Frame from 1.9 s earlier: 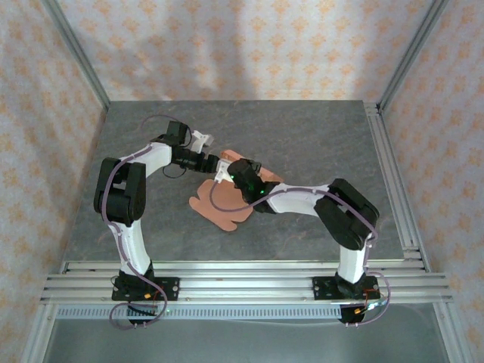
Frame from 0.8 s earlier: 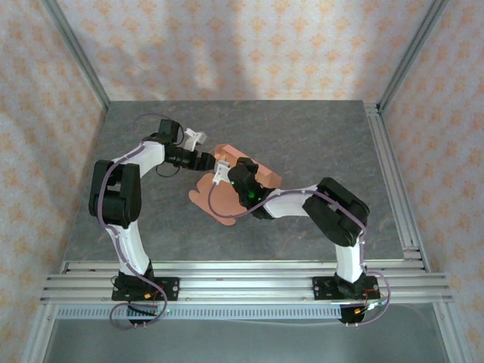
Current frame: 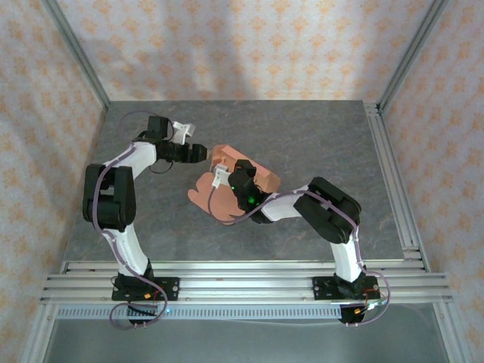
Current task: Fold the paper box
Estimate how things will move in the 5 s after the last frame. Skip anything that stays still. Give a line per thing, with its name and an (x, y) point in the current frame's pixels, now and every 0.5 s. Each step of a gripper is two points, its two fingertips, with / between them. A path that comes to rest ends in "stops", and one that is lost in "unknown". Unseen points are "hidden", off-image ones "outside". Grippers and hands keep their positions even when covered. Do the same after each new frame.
robot's left gripper: (197, 155)/(208, 155) (208, 161)/(219, 162) (210, 163)/(220, 164) (217, 162)/(225, 163) (220, 164)/(226, 165) (219, 163)/(223, 164) (221, 162)/(226, 163) (224, 163)/(225, 164) (224, 164)/(224, 164) (220, 162)/(220, 162) (222, 171)/(222, 171)
robot's right gripper: (242, 160)/(242, 160) (242, 160)/(242, 159) (243, 160)/(243, 160) (243, 160)/(243, 160) (243, 160)/(243, 160) (242, 160)/(242, 160) (243, 160)/(243, 160) (242, 160)/(242, 160) (237, 163)/(244, 153) (233, 161)/(252, 146) (255, 135)/(274, 133)

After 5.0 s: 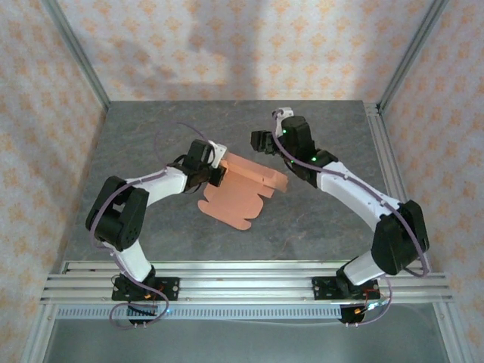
pink paper box: (240, 189) (243, 189) (242, 190) (241, 191) (241, 192) (241, 192) (245, 189) (246, 188) (243, 188) (242, 187) (241, 168)
robot's left gripper: (222, 171)/(222, 171) (226, 172)/(226, 172) (225, 174)/(228, 175) (228, 170)/(230, 171) (225, 174)/(229, 175) (226, 174)/(228, 175) (229, 174)/(229, 174) (236, 173)/(237, 173) (238, 169)/(238, 169) (235, 166)/(236, 166) (225, 158)/(226, 158)
robot's right gripper: (255, 135)/(274, 133) (240, 158)/(254, 159) (239, 166)/(251, 167) (239, 166)/(250, 168) (238, 167)/(249, 169) (238, 167)/(248, 169) (241, 162)/(252, 166) (255, 153)/(265, 157) (244, 158)/(252, 161) (242, 155)/(249, 159) (283, 143)/(294, 152)

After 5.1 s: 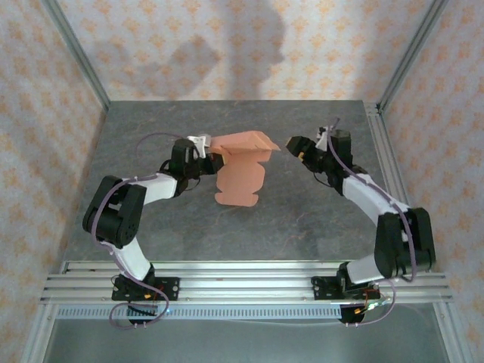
pink paper box: (241, 165) (240, 148) (240, 148) (242, 152) (244, 155) (238, 151) (233, 155) (229, 159) stops
robot's left gripper: (224, 158)/(224, 158) (226, 149)/(227, 149) (228, 150)/(228, 150) (230, 153)/(230, 153) (228, 154)/(228, 154) (220, 152)/(220, 152) (208, 154)/(208, 154) (206, 154)/(206, 154) (205, 155)/(206, 155) (205, 155)/(205, 155) (206, 160)/(206, 160)
robot's right gripper: (287, 144)/(297, 153) (282, 141)/(287, 149) (260, 132)/(263, 138) (256, 140)/(258, 141) (261, 145)/(261, 146) (270, 139)/(282, 146) (240, 119)/(258, 120) (222, 123)/(238, 121) (223, 132)/(231, 131) (220, 131)/(234, 130) (266, 120)/(280, 121)

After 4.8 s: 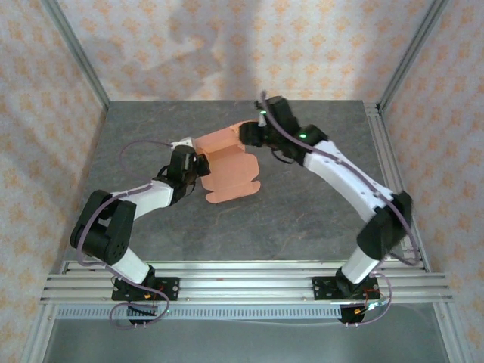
pink paper box: (227, 160) (233, 167) (232, 168) (232, 167) (233, 166) (234, 165) (235, 164) (236, 163) (237, 161) (238, 159) (240, 157)
robot's right gripper: (243, 132)/(258, 131) (271, 123)/(282, 124) (251, 143)/(260, 141) (250, 151)/(258, 147) (242, 151)/(250, 147) (241, 148)/(247, 144) (243, 137)/(244, 136) (242, 134)/(246, 130) (243, 130)/(244, 130) (242, 128)/(243, 128) (242, 124)/(242, 124)

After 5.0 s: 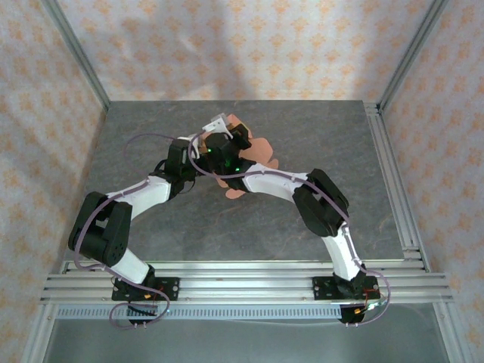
pink paper box: (240, 157) (236, 162) (236, 163) (235, 164) (235, 167) (233, 162) (231, 160) (225, 157) (226, 152) (230, 148) (240, 154)
robot's left gripper: (214, 159)/(214, 159) (213, 160)/(214, 160) (214, 160)/(214, 160) (213, 160)/(213, 160) (212, 162)/(213, 162) (211, 161)/(211, 161) (208, 167)/(208, 167) (209, 174)/(209, 174) (218, 173)/(218, 172) (219, 177)/(220, 168) (211, 184)/(220, 160)
robot's right gripper: (242, 124)/(242, 124) (238, 130)/(252, 123) (239, 126)/(261, 119) (228, 116)/(252, 118) (231, 130)/(249, 133) (248, 125)/(271, 130) (269, 135)/(292, 140) (265, 140)/(286, 145) (244, 159)/(260, 162) (247, 158)/(248, 158) (254, 153)/(255, 153)

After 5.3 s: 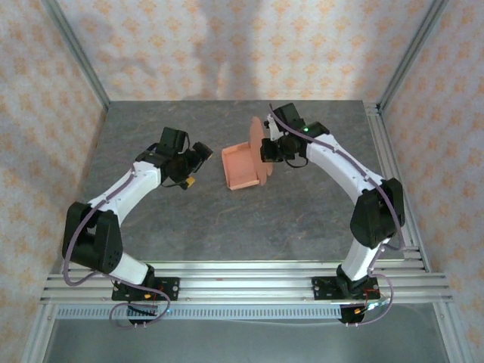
pink paper box: (247, 159) (250, 165) (253, 172) (254, 174) (254, 174) (254, 173) (254, 169) (237, 162) stops
robot's left gripper: (194, 177)/(209, 156) (185, 163)/(208, 158) (218, 157)/(227, 166) (232, 162)/(236, 168) (236, 169)/(237, 171) (235, 169)/(236, 172) (233, 170)/(233, 170) (216, 178)/(216, 178) stops
robot's right gripper: (263, 156)/(264, 156) (265, 165)/(279, 159) (277, 162)/(300, 156) (283, 171)/(306, 166) (284, 170)/(308, 165) (285, 169)/(308, 165) (286, 167)/(310, 164) (296, 157)/(320, 159) (263, 175)/(276, 176) (254, 173)/(259, 173) (258, 172)/(259, 172)

